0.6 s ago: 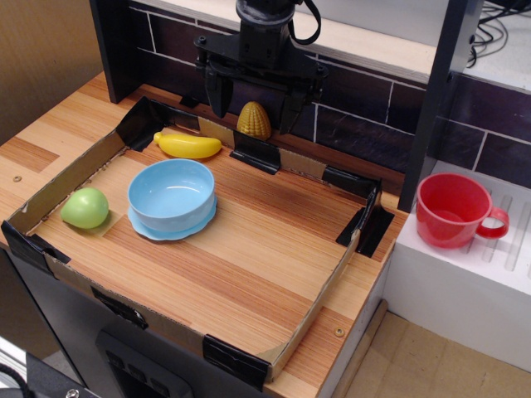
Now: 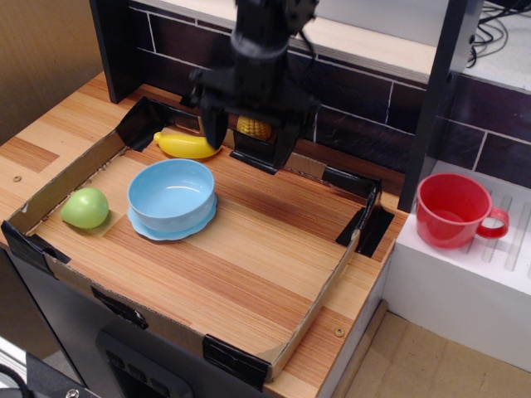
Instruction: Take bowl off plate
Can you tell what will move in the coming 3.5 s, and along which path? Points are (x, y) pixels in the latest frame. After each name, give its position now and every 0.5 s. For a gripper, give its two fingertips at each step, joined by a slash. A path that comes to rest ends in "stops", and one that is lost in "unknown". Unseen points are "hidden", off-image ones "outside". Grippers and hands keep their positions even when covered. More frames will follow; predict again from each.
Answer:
light blue bowl: (172, 196) (172, 196) (172, 196) (178, 201) (184, 207) (198, 225) (218, 271) (221, 288)
black robot gripper: (215, 149)/(280, 167) (197, 173)/(256, 185) (180, 197)/(233, 202) (195, 203)/(236, 207) (211, 208)/(239, 212) (232, 226)/(251, 231) (245, 271)/(274, 276) (226, 263)/(291, 272)

